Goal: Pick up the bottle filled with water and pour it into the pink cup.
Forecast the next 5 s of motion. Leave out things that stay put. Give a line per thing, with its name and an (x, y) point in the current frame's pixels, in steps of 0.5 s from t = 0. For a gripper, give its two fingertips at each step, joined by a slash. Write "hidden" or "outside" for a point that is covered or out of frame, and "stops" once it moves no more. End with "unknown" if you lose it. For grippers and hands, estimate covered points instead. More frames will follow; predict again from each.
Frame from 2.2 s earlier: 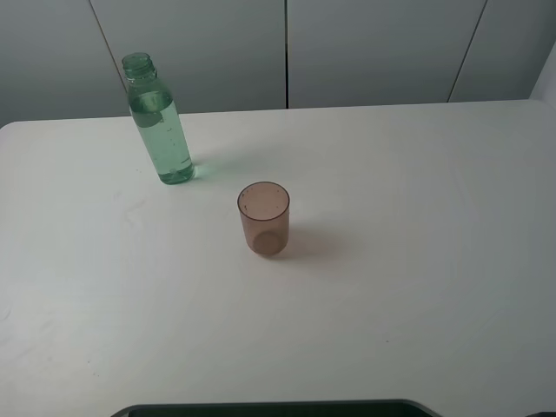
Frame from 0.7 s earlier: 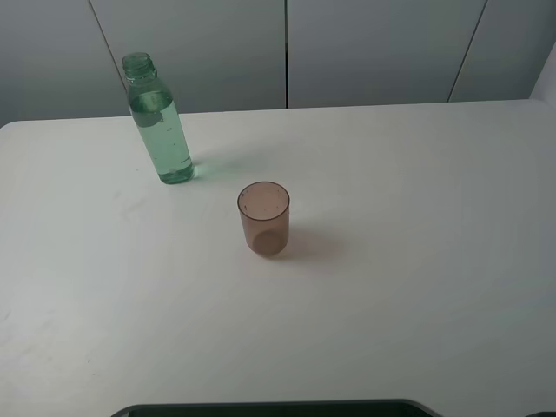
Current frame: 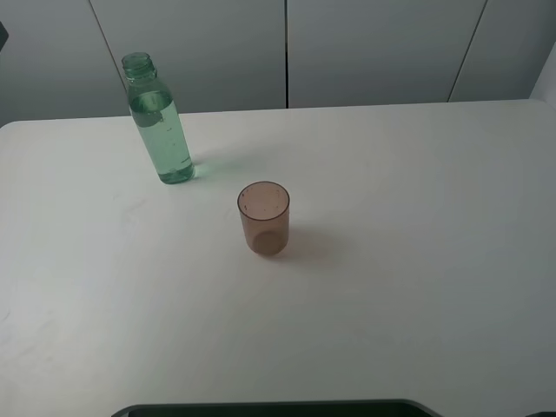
black robot gripper: (8, 34)/(0, 26) (74, 110)/(9, 98) (105, 129)/(49, 119) (135, 147)/(89, 138) (154, 138)/(113, 124) (174, 132)/(135, 118) (192, 127)/(155, 115) (194, 128)/(158, 115) (196, 128)/(161, 115) stops

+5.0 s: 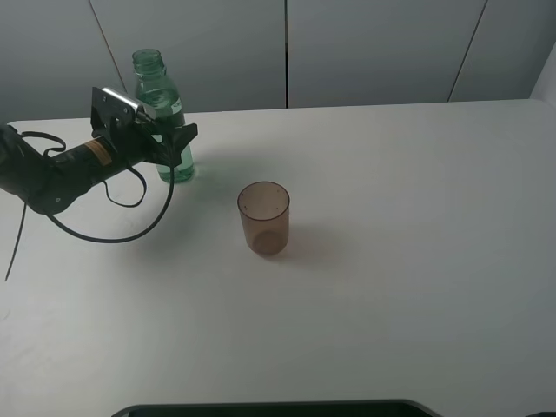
green transparent water bottle: (163, 119) (163, 74) (183, 79) (210, 91) (233, 105) (238, 114) (238, 122) (243, 132) (246, 137) stops
black robot gripper: (196, 129)/(162, 115) (198, 86)/(162, 72) (214, 103)/(177, 70) (236, 122)/(201, 74) (253, 136)/(230, 84) (250, 139)/(244, 90) (243, 142)/(250, 95) (242, 145)/(257, 101) stops

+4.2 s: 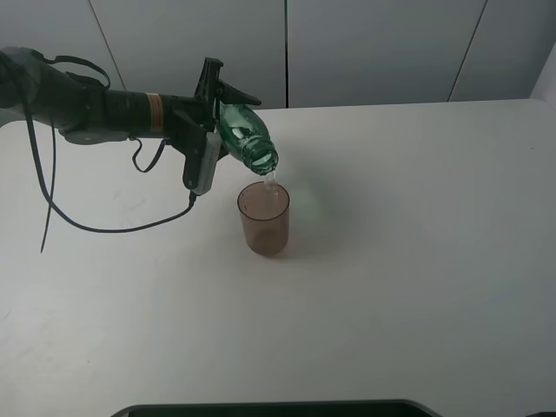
green transparent water bottle: (246, 137) (245, 137) (245, 137) (245, 136) (245, 136) (245, 136) (247, 128) (244, 92) (209, 22) (181, 29) (171, 68)
black robot gripper: (243, 145)/(261, 102) (243, 144)/(261, 102) (242, 144)/(261, 102) (242, 141)/(261, 99) (242, 141)/(261, 98) (242, 141)/(261, 98) (246, 135)/(263, 90) (250, 109)/(257, 59) (245, 36)/(208, 9) (208, 22)/(169, 21) (200, 67)/(162, 65)

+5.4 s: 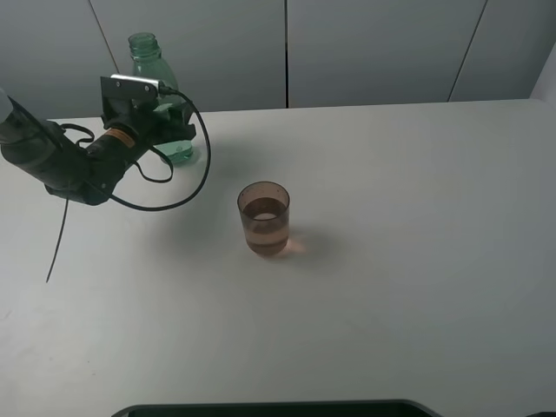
black robot gripper: (193, 106)/(156, 104) (193, 109)/(155, 107) (193, 111)/(155, 109) (197, 111)/(151, 106) (193, 84)/(139, 80) (168, 43)/(111, 39) (134, 4)/(78, 0) outside outside outside outside

